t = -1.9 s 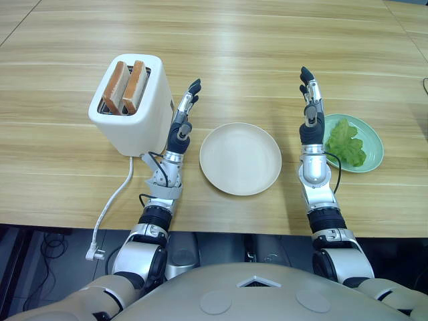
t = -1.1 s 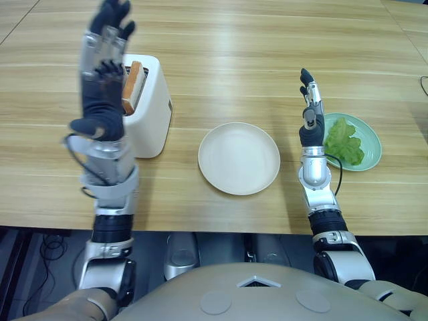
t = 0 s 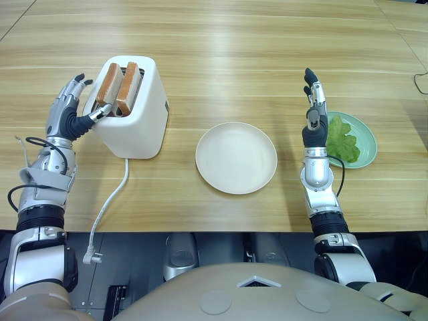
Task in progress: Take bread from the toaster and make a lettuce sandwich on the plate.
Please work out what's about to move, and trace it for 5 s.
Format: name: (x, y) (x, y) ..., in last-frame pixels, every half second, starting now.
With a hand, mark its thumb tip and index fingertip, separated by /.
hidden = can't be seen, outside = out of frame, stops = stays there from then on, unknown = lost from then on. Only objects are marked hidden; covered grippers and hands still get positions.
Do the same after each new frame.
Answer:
white bread slice: (118, 96) (110, 79) (101, 63) (88, 41) (127, 29) (219, 93) (243, 144) (240, 156) (241, 153) (235, 150) (235, 150)
green lettuce leaf: (343, 142) (343, 142) (343, 142) (343, 142) (343, 142) (343, 142) (345, 142) (346, 141) (344, 141) (341, 133) (308, 118)
beige plate: (239, 158) (239, 158) (239, 158) (239, 158) (239, 158) (239, 158) (239, 158) (238, 157) (234, 155) (229, 151) (229, 151)
left robot hand: (110, 106)/(83, 76) (98, 85)/(75, 59) (85, 64)/(68, 43) (66, 33)/(52, 20) (95, 6)/(80, 4) (199, 69)/(192, 63) (236, 125)/(233, 115) (236, 136)/(233, 130) (237, 128)/(233, 130) (234, 133)/(237, 116) (222, 122)/(230, 86)
right robot hand: (312, 115)/(308, 69) (312, 115)/(307, 70) (312, 115)/(307, 71) (320, 113)/(316, 69) (338, 109)/(346, 71) (344, 131)/(368, 105) (343, 154)/(366, 134) (345, 159)/(360, 144) (353, 158)/(358, 145) (356, 144)/(359, 132) (325, 129)/(327, 115)

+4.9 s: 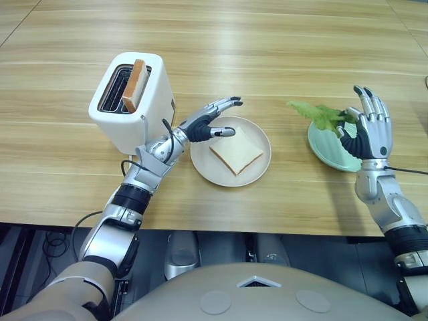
white bread slice: (136, 95) (136, 95) (136, 95) (134, 93) (127, 81) (119, 64) (135, 36) (210, 84) (231, 120) (232, 129) (232, 135)
green lettuce leaf: (322, 116) (251, 126) (231, 144) (227, 148) stops
left robot hand: (234, 132)/(241, 103) (175, 85)/(185, 17) (128, 90)/(108, 49) (138, 106)/(119, 76) (125, 83)/(110, 63) (109, 54)/(94, 45) (116, 20)/(98, 12) (194, 67)/(183, 56) (221, 102)/(213, 91) (226, 111)/(219, 101) (230, 115)/(224, 105)
right robot hand: (339, 128)/(342, 114) (270, 132)/(267, 120) (250, 152)/(247, 137) (235, 169)/(235, 132) (234, 169)/(235, 131) (234, 169)/(235, 130) (244, 161)/(248, 121) (273, 144)/(288, 101) (280, 144)/(296, 101) (272, 154)/(283, 110) (263, 167)/(267, 120)

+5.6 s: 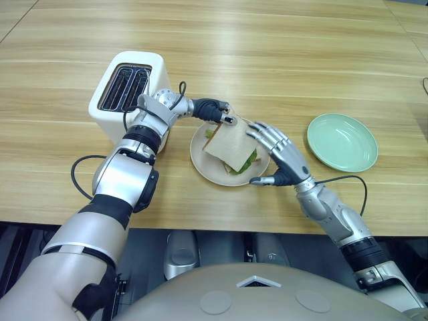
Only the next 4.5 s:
white bread slice: (235, 150) (235, 150) (235, 150) (235, 150) (235, 150) (235, 150) (234, 136) (237, 124) (240, 114) (243, 108)
white bread slice: (232, 141) (231, 141) (231, 141) (231, 141) (231, 141) (228, 141) (227, 127) (230, 114) (234, 103) (237, 96)
green lettuce leaf: (231, 150) (231, 150) (231, 150) (231, 150) (233, 150) (230, 150) (230, 135) (233, 123) (237, 112) (239, 106)
beige plate: (229, 151) (229, 151) (229, 151) (229, 151) (229, 151) (229, 151) (228, 136) (231, 123) (235, 112) (237, 105)
left robot hand: (235, 121)/(230, 110) (234, 122)/(228, 111) (241, 121)/(233, 114) (241, 87)/(229, 72) (220, 143)/(227, 135) (205, 215)/(213, 212) (207, 185)/(214, 180) (199, 153)/(210, 131) (187, 127)/(205, 85) (179, 111)/(202, 57)
right robot hand: (251, 181)/(247, 132) (235, 194)/(229, 154) (233, 191)/(227, 154) (234, 189)/(229, 154) (271, 178)/(252, 139) (257, 217)/(247, 206) (246, 187)/(242, 181) (265, 152)/(262, 130) (289, 121)/(289, 81) (303, 103)/(304, 51)

